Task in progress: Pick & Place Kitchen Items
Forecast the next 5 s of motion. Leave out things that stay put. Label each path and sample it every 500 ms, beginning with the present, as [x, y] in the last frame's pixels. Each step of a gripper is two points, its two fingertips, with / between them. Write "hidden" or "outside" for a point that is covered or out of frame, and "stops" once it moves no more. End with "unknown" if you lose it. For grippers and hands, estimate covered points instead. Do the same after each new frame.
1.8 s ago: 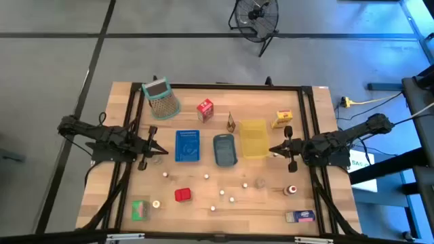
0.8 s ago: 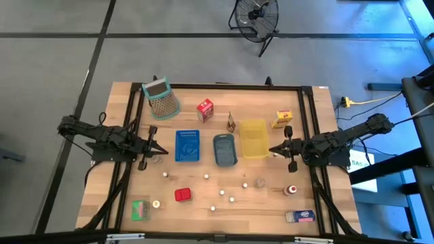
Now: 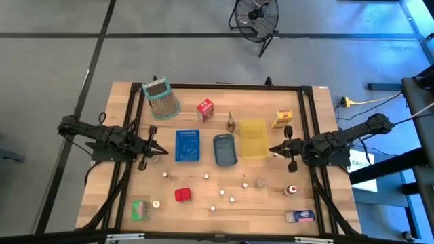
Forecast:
robot's left gripper: [169, 154]/[169, 154] [169, 154]/[169, 154] [169, 154]/[169, 154] [169, 154]/[169, 154] [169, 154]/[169, 154] [169, 153]/[169, 154] [169, 154]/[169, 154] [168, 154]/[168, 155] [170, 145]/[170, 145] [170, 138]/[170, 138] [169, 130]/[169, 130]
robot's right gripper: [269, 150]/[269, 150] [269, 150]/[269, 150] [269, 150]/[269, 150] [269, 150]/[269, 150] [269, 150]/[269, 150] [271, 149]/[271, 149] [279, 142]/[278, 142] [277, 137]/[277, 137] [272, 138]/[273, 130] stops

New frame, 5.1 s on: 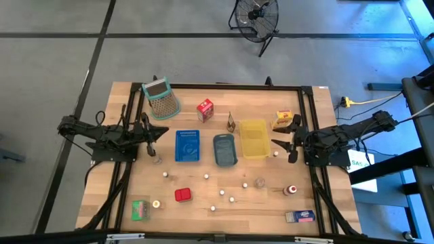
robot's left gripper: [169, 128]/[169, 128] [168, 125]/[168, 125] [166, 120]/[168, 125] [164, 115]/[168, 124] [163, 115]/[168, 124] [166, 118]/[169, 128] [167, 122]/[170, 132] [168, 124]/[171, 135] stops
robot's right gripper: [271, 140]/[273, 131] [271, 140]/[273, 131] [271, 140]/[273, 131] [268, 149]/[268, 139] [261, 163]/[260, 153] [254, 166]/[253, 157] [251, 172]/[250, 162] [271, 165]/[273, 157] [278, 160]/[280, 154] [269, 163]/[271, 158] [268, 165]/[269, 159]

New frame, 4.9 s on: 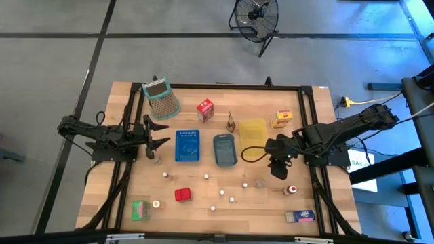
robot's right gripper: [269, 166]/[270, 160] [267, 167]/[271, 158] [260, 169]/[263, 159] [259, 168]/[262, 159] [276, 161]/[280, 153] [280, 158]/[285, 150] [279, 159]/[281, 149] [277, 157]/[279, 147] stops

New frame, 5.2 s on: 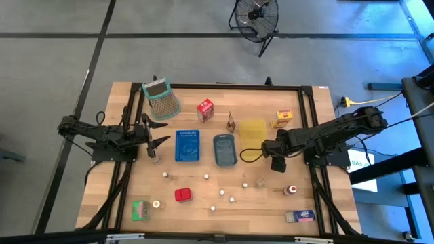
robot's right gripper: [275, 158]/[277, 149] [275, 158]/[277, 150] [275, 158]/[276, 150] [275, 158]/[276, 151] [275, 155]/[276, 150] [276, 154]/[277, 150] [276, 154]/[277, 151] [278, 156]/[279, 153] [261, 154]/[262, 151] [240, 144]/[240, 141] [230, 143]/[231, 140]

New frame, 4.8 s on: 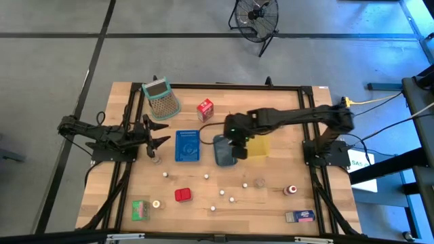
robot's left gripper: [169, 126]/[171, 136] [170, 131]/[171, 141] [170, 131]/[171, 142] [170, 132]/[171, 142] [170, 132]/[171, 142] [171, 133]/[171, 143] [171, 133]/[171, 143] [171, 133]/[171, 143] [171, 135]/[171, 145] [171, 136]/[170, 147] [169, 134]/[167, 145]
robot's right gripper: [232, 143]/[232, 140] [227, 144]/[227, 141] [227, 145]/[227, 142] [228, 144]/[228, 141] [230, 145]/[230, 142] [229, 146]/[230, 142] [227, 147]/[228, 142] [224, 147]/[224, 141] [229, 147]/[229, 141] [239, 155]/[238, 149] [246, 175]/[245, 169]

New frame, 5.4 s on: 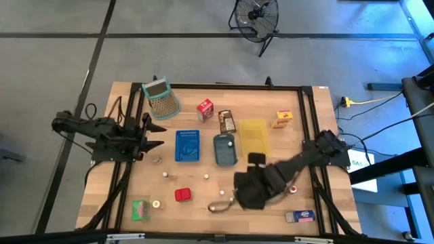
robot's left gripper: [168, 131]/[166, 143] [186, 127]/[185, 139] [214, 114]/[210, 126] [219, 115]/[212, 123] [227, 113]/[220, 121] [229, 111]/[220, 122] [226, 111]/[218, 123] [227, 114]/[217, 124] [227, 118]/[217, 127] stops
robot's right gripper: [250, 184]/[250, 177] [249, 183]/[251, 177] [249, 191]/[251, 185] [252, 198]/[254, 191] [248, 181]/[250, 174] [244, 170]/[247, 164] [241, 162]/[245, 156] [242, 159]/[246, 153] [243, 159]/[246, 153] [242, 156]/[245, 149] [241, 154]/[245, 148]

